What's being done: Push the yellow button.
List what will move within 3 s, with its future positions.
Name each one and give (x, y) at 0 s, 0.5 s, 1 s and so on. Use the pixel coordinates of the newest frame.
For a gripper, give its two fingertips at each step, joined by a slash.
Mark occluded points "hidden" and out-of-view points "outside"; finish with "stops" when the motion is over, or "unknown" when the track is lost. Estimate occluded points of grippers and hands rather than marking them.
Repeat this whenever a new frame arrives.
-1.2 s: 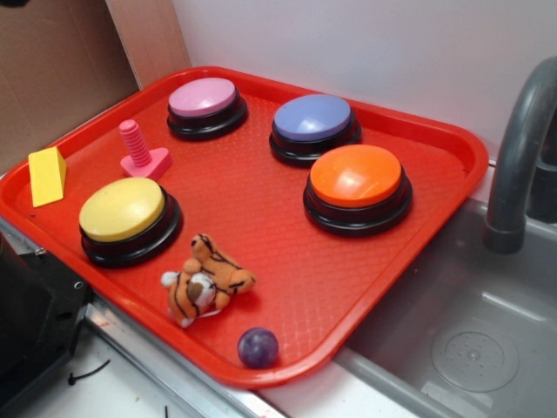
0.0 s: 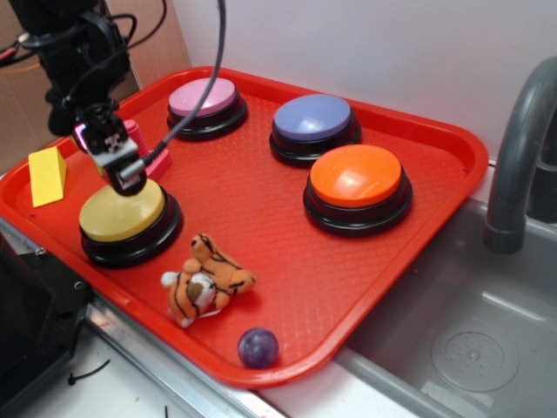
robot's right gripper: (100, 151)/(131, 183) (110, 188)/(139, 223) (114, 194)/(143, 234) (105, 165)/(136, 203) (77, 117)/(112, 154) (68, 111)/(103, 145) (64, 99)/(101, 132)

